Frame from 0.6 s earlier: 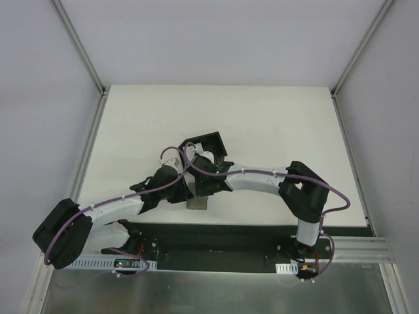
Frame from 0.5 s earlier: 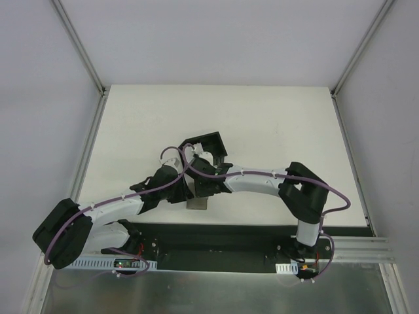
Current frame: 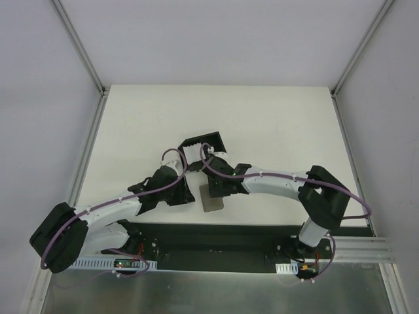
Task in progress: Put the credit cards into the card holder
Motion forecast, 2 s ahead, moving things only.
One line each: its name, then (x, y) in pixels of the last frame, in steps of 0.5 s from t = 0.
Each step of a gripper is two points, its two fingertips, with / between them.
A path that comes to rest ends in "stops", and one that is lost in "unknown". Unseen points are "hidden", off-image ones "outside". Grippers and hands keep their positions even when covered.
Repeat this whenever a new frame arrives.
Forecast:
robot's left gripper: (187, 200)/(195, 199) (183, 195)/(194, 194) (162, 186)/(182, 181) (142, 172)/(161, 162) (139, 170)/(158, 160)
robot's right gripper: (211, 194)/(216, 194) (213, 193)/(220, 193) (235, 179)/(255, 183) (289, 160)/(310, 170) (297, 167)/(318, 172)

